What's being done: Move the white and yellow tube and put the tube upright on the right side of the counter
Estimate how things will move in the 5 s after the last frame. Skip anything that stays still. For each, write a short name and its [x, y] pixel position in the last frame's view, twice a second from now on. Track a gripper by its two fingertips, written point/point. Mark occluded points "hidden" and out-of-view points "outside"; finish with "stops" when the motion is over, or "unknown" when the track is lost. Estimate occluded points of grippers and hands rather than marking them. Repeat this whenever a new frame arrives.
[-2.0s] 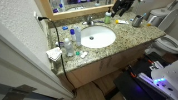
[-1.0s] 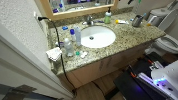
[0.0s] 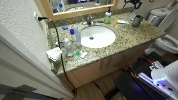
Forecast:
white and yellow tube: [122, 22] [122, 22] [122, 22] [122, 22] [122, 22] [122, 22] [122, 22] [122, 22] [122, 22] [122, 21] [126, 15]
gripper: [131, 12]/[124, 8] [129, 16]/[122, 12] [126, 19]/[121, 14] [123, 19]/[120, 15] [122, 20]/[119, 16] [122, 22]/[119, 18] [120, 24]/[118, 20] [119, 24]/[117, 21] [118, 24]/[117, 21] [119, 23]/[118, 21] [122, 18]/[120, 15]

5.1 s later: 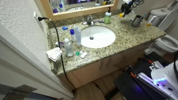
white and yellow tube: [126, 14] [134, 12] [136, 13] hidden hidden hidden [168, 17] [164, 20] [162, 21] [160, 21] hidden
gripper: [124, 17]/[121, 15] [134, 14]/[130, 12] [139, 15]/[134, 14] [148, 5]/[143, 4] [169, 4]/[164, 2] [172, 12]/[167, 9] [171, 19]/[166, 17] [167, 21]/[163, 19] [165, 23]/[161, 21] [162, 22]/[159, 21] [160, 22]/[155, 21]

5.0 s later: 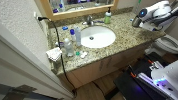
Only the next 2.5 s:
gripper: [160, 22]/[155, 21] [155, 25]/[151, 24] [152, 24]/[148, 23] [150, 26]/[147, 24] [151, 27]/[145, 24] [150, 28]/[142, 26]

